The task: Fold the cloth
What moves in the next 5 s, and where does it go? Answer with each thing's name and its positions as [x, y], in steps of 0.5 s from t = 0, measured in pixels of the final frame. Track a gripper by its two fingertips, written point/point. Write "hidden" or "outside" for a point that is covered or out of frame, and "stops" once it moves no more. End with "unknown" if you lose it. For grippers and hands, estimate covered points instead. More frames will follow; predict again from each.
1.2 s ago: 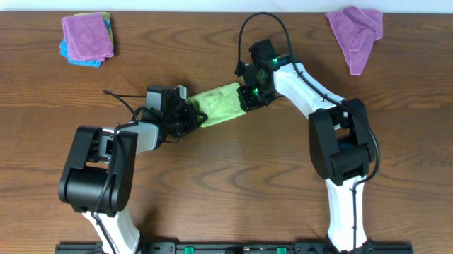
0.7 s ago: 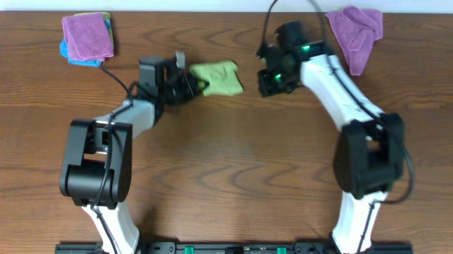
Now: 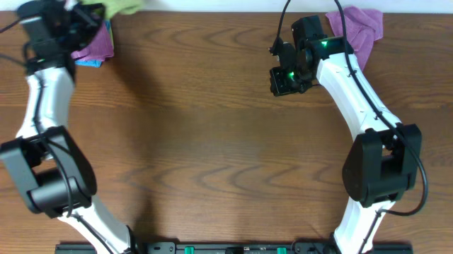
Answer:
green cloth: [117, 4] [70, 16] [78, 26] [82, 34] [80, 39] stops
robot's left gripper: [103, 6]/[104, 5] [58, 11]/[59, 11] [76, 32]/[76, 32] [74, 59]/[79, 34] [55, 66]/[55, 41] [28, 68]/[27, 45] [19, 78]/[41, 55] [61, 111]/[103, 101] [96, 162]/[132, 152] [96, 163]/[130, 151] [106, 142]/[146, 150]
robot's right gripper: [272, 90]/[272, 90] [272, 91]/[272, 91] [269, 94]/[269, 94] [267, 95]/[267, 95] [261, 98]/[261, 98] [255, 100]/[255, 100] [249, 78]/[282, 68] [280, 93]/[318, 77] [287, 144]/[322, 129] stops

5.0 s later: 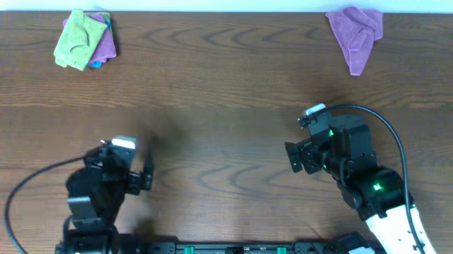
robot's left gripper: [109, 142]/[148, 150] [117, 154]/[153, 163] [112, 160]/[148, 160] stops
robot's right gripper: [286, 145]/[321, 129] [286, 145]/[321, 130] [286, 145]/[321, 130] [286, 145]/[321, 130] [287, 146]/[322, 131] [312, 159]/[350, 147] [309, 171]/[345, 160] [311, 167]/[349, 156] stops

